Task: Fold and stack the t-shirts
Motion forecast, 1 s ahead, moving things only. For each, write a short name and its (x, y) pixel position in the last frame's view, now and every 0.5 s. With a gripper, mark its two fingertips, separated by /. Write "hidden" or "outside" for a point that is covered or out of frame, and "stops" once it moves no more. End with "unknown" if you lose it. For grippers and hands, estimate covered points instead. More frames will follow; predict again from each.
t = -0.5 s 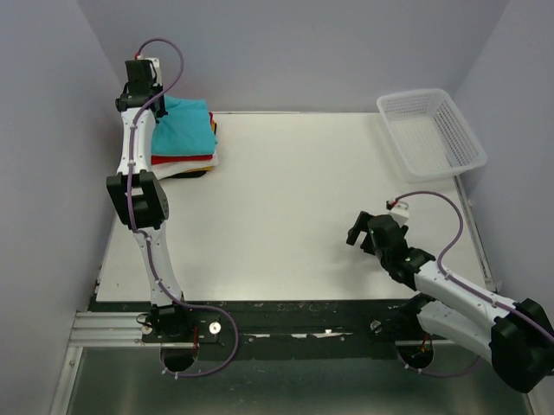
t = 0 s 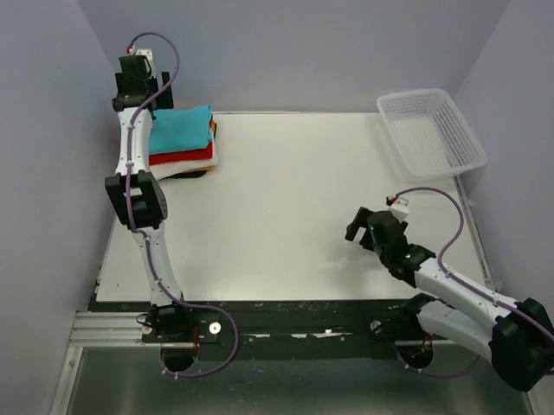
robot's left gripper: (133, 103)/(163, 101) (188, 137)/(219, 129) (211, 227)/(239, 222)

